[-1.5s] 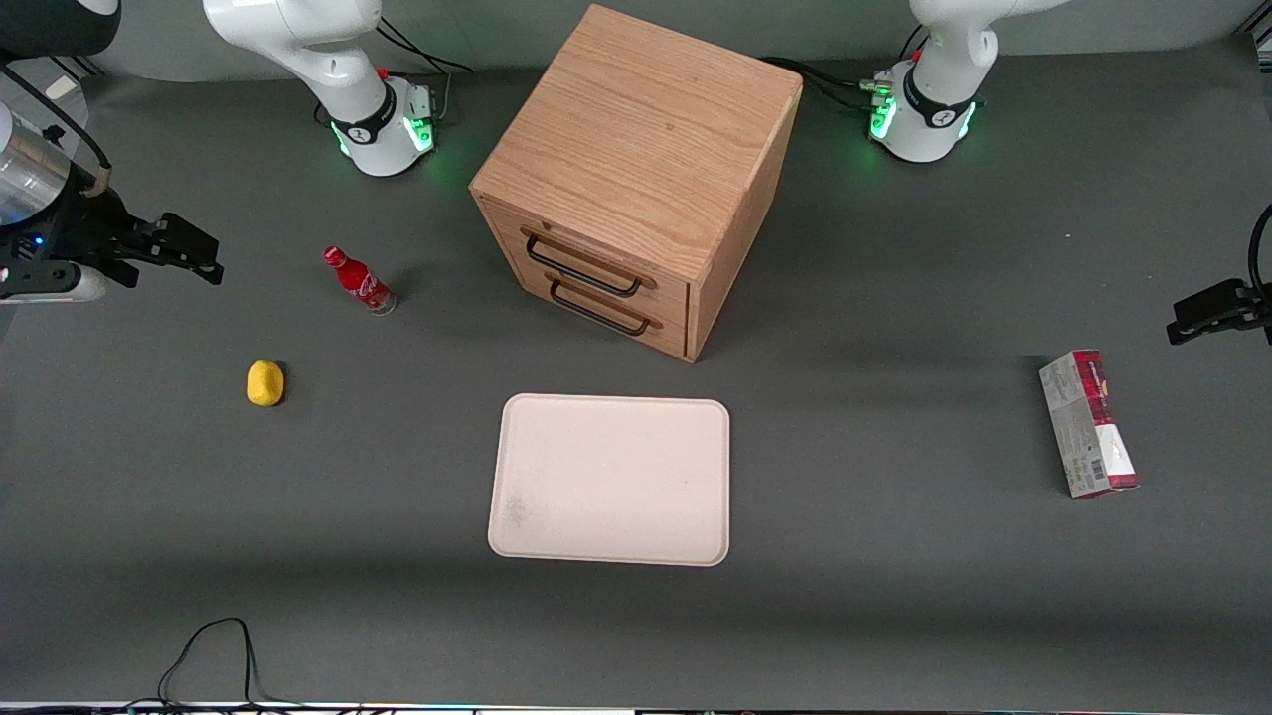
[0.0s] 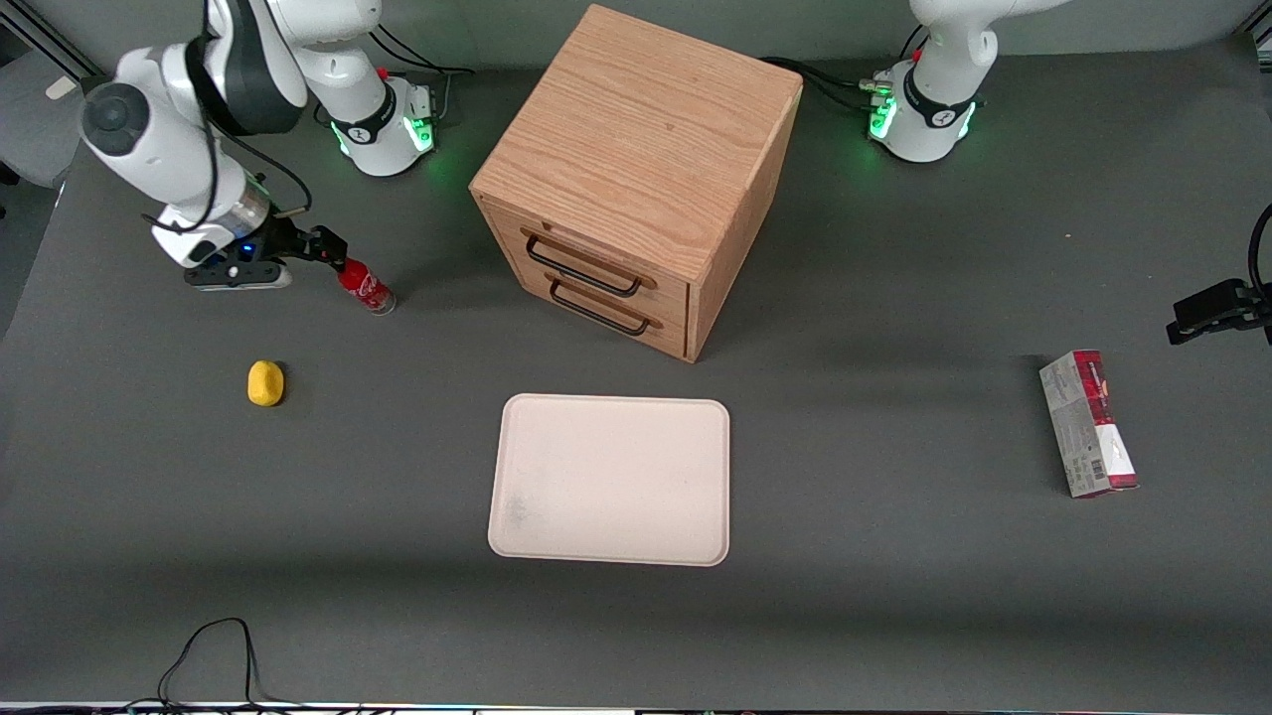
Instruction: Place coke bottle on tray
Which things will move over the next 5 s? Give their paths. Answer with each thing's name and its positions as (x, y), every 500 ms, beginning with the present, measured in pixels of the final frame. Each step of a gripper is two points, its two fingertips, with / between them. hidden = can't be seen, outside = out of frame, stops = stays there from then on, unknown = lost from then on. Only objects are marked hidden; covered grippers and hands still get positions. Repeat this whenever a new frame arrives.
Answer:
red coke bottle: (360, 280) (360, 280) (360, 280) (360, 280) (344, 299) (287, 321) (253, 345) (324, 383) (457, 471) (497, 503) (512, 504)
gripper: (286, 270)/(341, 268) (312, 268)/(363, 266) (319, 268)/(362, 266) (335, 269)/(353, 268) (320, 283)/(339, 282) (247, 301)/(269, 301) (201, 326)/(227, 325) (277, 368)/(305, 364) (433, 464)/(457, 461) (470, 494)/(492, 491) (486, 496)/(509, 494)

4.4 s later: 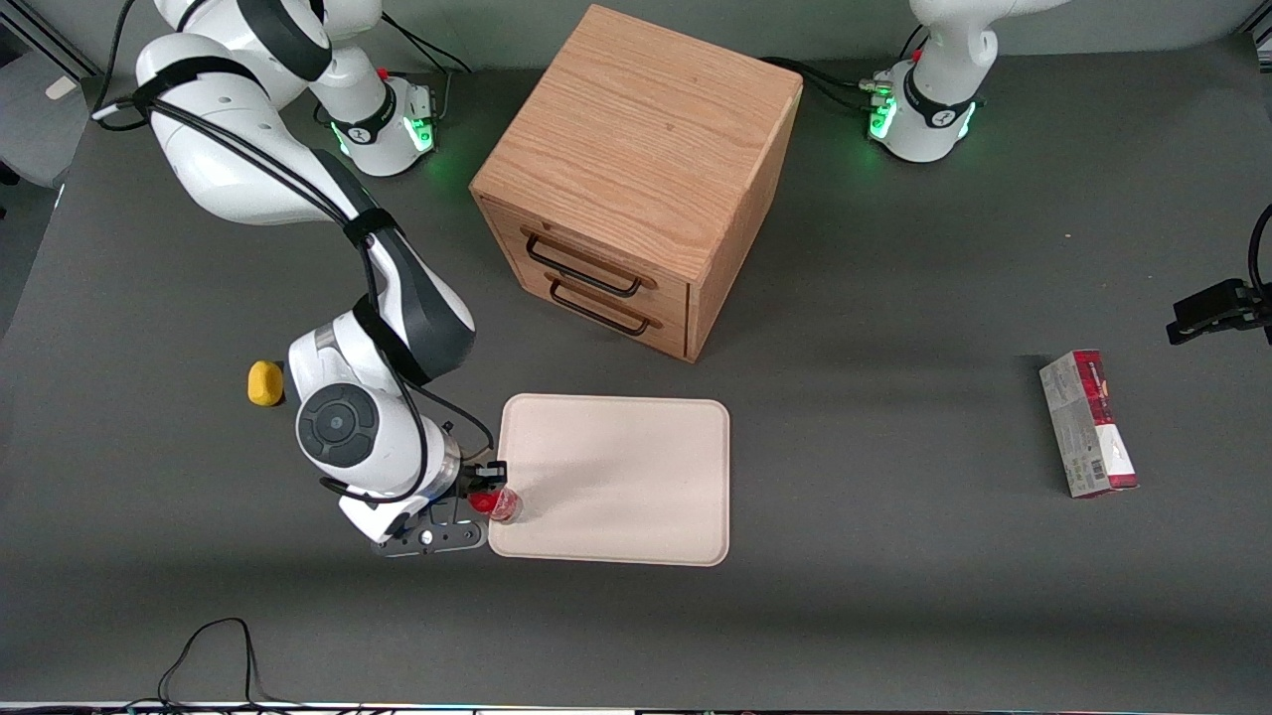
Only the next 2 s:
gripper: (466, 491)/(488, 488) (485, 496)/(507, 493) (464, 501)/(521, 495) (404, 477)/(471, 466) (239, 374)/(313, 366)

